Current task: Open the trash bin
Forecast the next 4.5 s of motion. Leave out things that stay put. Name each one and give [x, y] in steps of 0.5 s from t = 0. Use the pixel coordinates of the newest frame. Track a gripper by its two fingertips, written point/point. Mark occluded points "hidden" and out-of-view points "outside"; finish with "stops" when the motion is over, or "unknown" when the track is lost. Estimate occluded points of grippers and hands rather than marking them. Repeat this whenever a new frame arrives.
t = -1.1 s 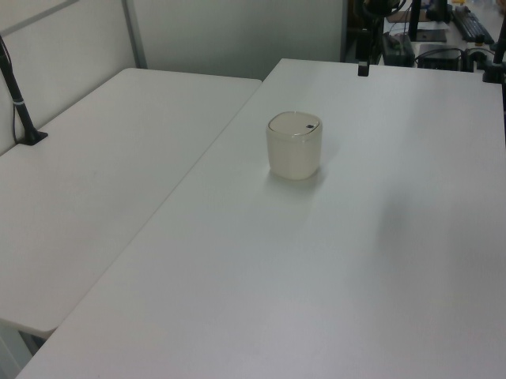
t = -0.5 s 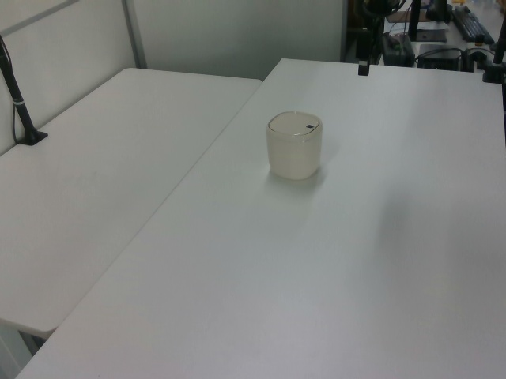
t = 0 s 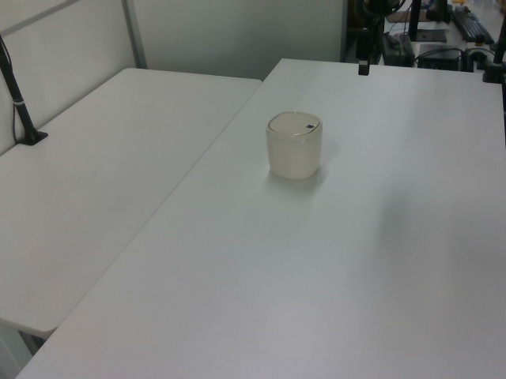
gripper: [373, 58]/[363, 74] [370, 66]/[365, 75] [364, 73]/[364, 74] [340, 84]/[340, 84] [316, 102]/[316, 102] [307, 117]/[307, 117] [308, 126]/[308, 126] [308, 122]/[308, 122] [347, 81]/[347, 81] [368, 61]/[365, 69]

